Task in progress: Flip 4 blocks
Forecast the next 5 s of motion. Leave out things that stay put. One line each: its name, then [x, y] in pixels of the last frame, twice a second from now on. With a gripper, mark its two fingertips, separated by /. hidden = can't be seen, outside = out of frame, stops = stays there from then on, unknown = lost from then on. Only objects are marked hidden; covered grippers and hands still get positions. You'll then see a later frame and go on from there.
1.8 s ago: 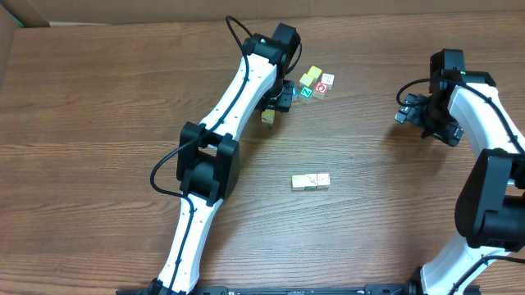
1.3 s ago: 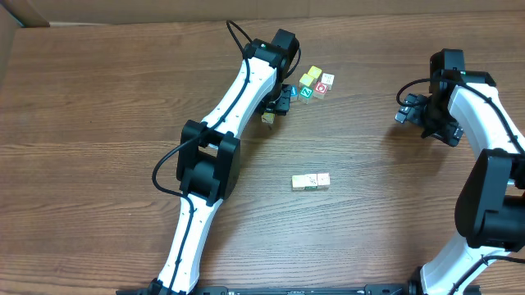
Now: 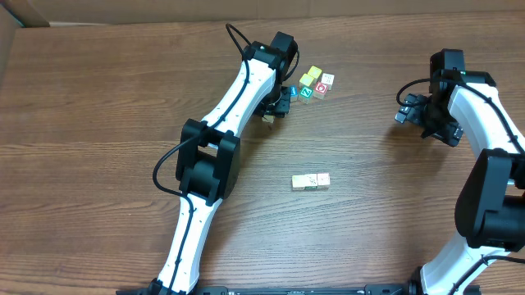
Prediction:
yellow block: [268, 116] [268, 116] [268, 117] [267, 118] [267, 118] [267, 118] [267, 118] [269, 124] [272, 144] [276, 163] [274, 175]
robot's left gripper: [263, 114]/[276, 115] [263, 113]/[273, 114] [261, 114]/[270, 115] [250, 102]/[279, 104] [258, 113]/[276, 114] [261, 115]/[275, 116] [264, 115]/[273, 116] [264, 119]/[269, 120] [255, 135]/[260, 135] [274, 161]/[278, 162] [271, 175]/[277, 176]

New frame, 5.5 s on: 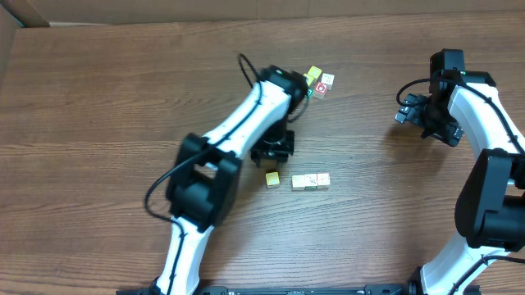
yellow block: [272, 179] [272, 180] [273, 181] [273, 182] [273, 183] [273, 184] [275, 184] [279, 183] [283, 183] [286, 183] [287, 182]
robot's left gripper: [261, 166]/[274, 167] [229, 153]/[229, 153] [249, 168]/[249, 168] [268, 171]/[268, 171] [270, 175]/[270, 175] [260, 179]/[260, 179] [262, 187]/[262, 187] [268, 184]/[269, 184] [272, 182]/[272, 182] [276, 182]/[276, 182] [271, 183]/[271, 183]

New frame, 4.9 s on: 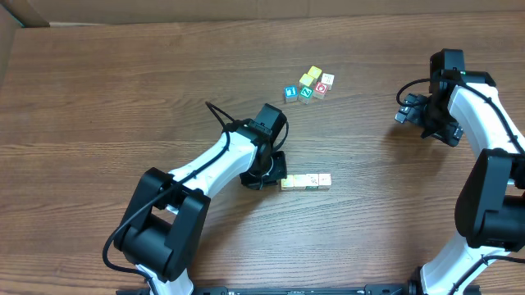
robot's left gripper: [273, 183]/[273, 183] [252, 170]/[252, 170] [248, 171]/[254, 171] [253, 174]/[253, 174] [259, 173]/[259, 173] [258, 177]/[258, 177] [265, 185]/[265, 185] [271, 183]/[271, 183] [273, 181]/[273, 181] stops
robot's right gripper: [404, 121]/[441, 138] [404, 121]/[441, 138] [383, 108]/[415, 128] [378, 152]/[378, 152] [354, 175]/[354, 175] [349, 168]/[349, 168] [342, 175]/[342, 175] [340, 180]/[341, 180] [335, 179]/[335, 179] stops

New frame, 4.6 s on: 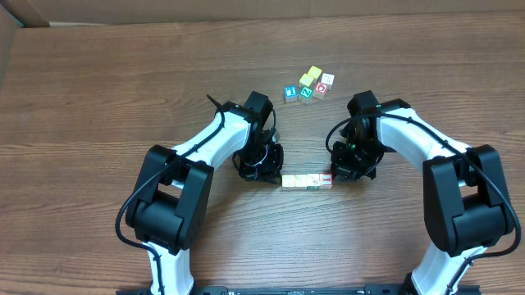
yellow block: [288, 182] [286, 182] [283, 181] [281, 180] [277, 177] stops
pale yellow block: [301, 182] [298, 182] [296, 182] [293, 182] [289, 181] [287, 181] [280, 185] stops
white block with green letter: [313, 182] [311, 183] [309, 183] [306, 184] [301, 185] [297, 187] [285, 196] [282, 200] stops
white block with red letter: [326, 181] [323, 182] [321, 183] [318, 185] [313, 189] [307, 193] [289, 209] [281, 218] stops
robot's left gripper: [279, 182]/[279, 182] [276, 180]/[276, 180] [276, 180]/[276, 180] [272, 179]/[272, 179] [270, 174]/[270, 174] [270, 170]/[270, 170] [270, 168]/[271, 168] [264, 166]/[264, 166] [261, 156]/[261, 156] stops
robot's right gripper: [334, 181]/[334, 181] [332, 181]/[332, 181] [333, 183]/[333, 183] [325, 187]/[325, 187] [320, 193]/[320, 193] [317, 195]/[318, 195] [298, 204]/[298, 204] [298, 205]/[298, 205] [298, 191]/[298, 191] [290, 194]/[290, 194] [307, 186]/[307, 186]

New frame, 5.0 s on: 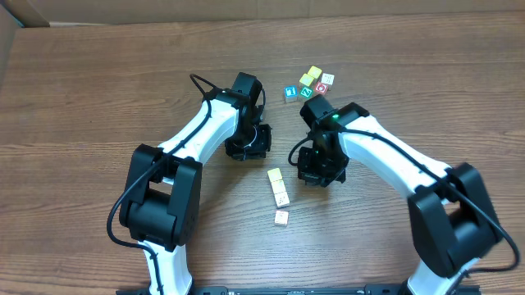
robot's left gripper: [262, 157]/[262, 157] [261, 156]/[262, 156] [261, 159]/[261, 159] [262, 156]/[262, 156] [262, 156]/[262, 156] [262, 156]/[262, 156] [262, 156]/[262, 156] [262, 156]/[262, 156] [262, 156]/[262, 156] [262, 156]/[262, 156] [228, 144]/[228, 144]
robot's right gripper: [307, 186]/[307, 186] [272, 214]/[272, 214] [264, 228]/[264, 228] [284, 237]/[284, 237] [288, 239]/[288, 239] [287, 235]/[287, 235] [277, 237]/[277, 237] [286, 230]/[286, 230] [288, 227]/[288, 227] [269, 224]/[269, 224] [254, 213]/[254, 213]

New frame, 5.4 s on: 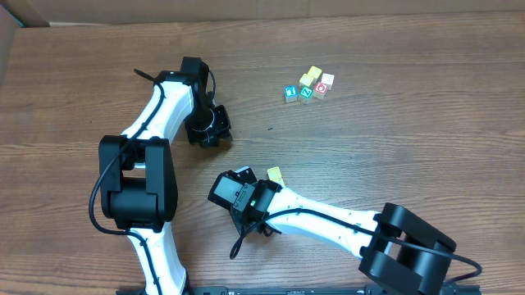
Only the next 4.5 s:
robot's left gripper: [220, 145]/[230, 140] [222, 144]/[229, 141] [222, 145]/[228, 142] [249, 148]/[249, 148] [259, 142]/[260, 142] [191, 127]/[192, 127] [174, 137]/[198, 123] [170, 139]/[203, 120] stops
robot's right gripper: [254, 215]/[254, 215] [271, 210]/[272, 210] [276, 206]/[276, 206] [297, 167]/[297, 167] [304, 185]/[304, 185] [241, 153]/[241, 153] [235, 179]/[236, 179] [259, 170]/[259, 170] [265, 175]/[265, 175] [267, 176]/[267, 176]

